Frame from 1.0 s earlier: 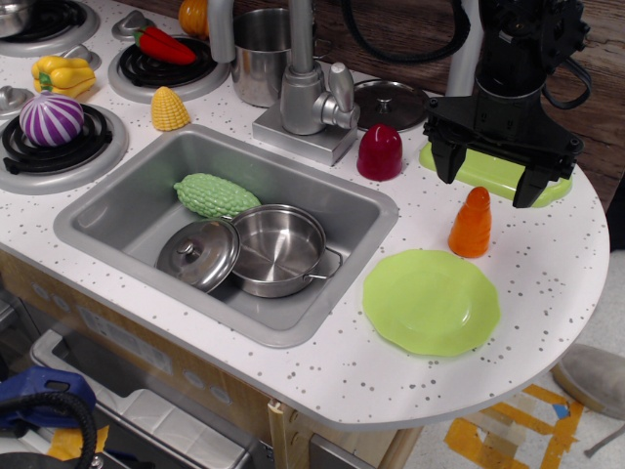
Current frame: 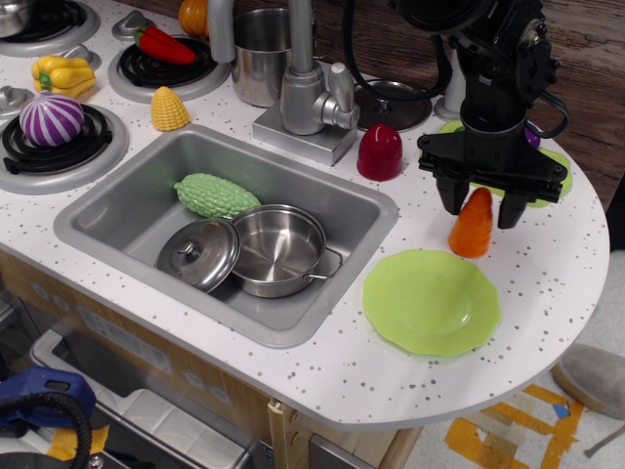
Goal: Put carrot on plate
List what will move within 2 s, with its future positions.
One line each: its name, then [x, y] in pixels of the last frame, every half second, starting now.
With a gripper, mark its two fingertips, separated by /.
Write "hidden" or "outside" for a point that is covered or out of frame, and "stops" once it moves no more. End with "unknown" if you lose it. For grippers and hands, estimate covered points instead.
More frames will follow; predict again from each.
orange toy carrot: [471, 225] [458, 218] [452, 215] [443, 251] [434, 287]
black robot gripper: [453, 213]/[506, 228] [443, 206]/[486, 220] [436, 202]/[482, 219] [422, 238]/[479, 254] [409, 274]/[476, 289]

